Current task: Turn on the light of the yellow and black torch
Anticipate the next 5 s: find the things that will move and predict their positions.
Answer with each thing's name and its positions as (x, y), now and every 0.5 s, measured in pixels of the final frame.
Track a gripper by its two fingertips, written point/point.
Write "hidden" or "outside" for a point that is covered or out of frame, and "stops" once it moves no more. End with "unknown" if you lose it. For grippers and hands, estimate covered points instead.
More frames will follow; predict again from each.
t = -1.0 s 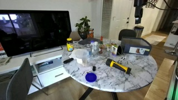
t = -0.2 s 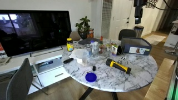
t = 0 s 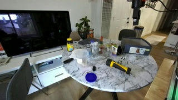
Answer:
gripper: (137, 25)/(135, 26) (127, 36)/(125, 37) (124, 45)/(121, 46) (123, 46)/(120, 47) (119, 52)/(117, 53) (118, 57)/(118, 57) (117, 59)/(117, 59) (116, 61)/(116, 61) stops

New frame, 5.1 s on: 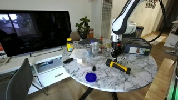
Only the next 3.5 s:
gripper: (115, 62)/(115, 62) (115, 62)/(115, 62) (115, 62)/(115, 62) (115, 58)/(115, 58) (114, 51)/(114, 51) (117, 43)/(114, 44) (120, 35)/(112, 35) (121, 31)/(114, 31)

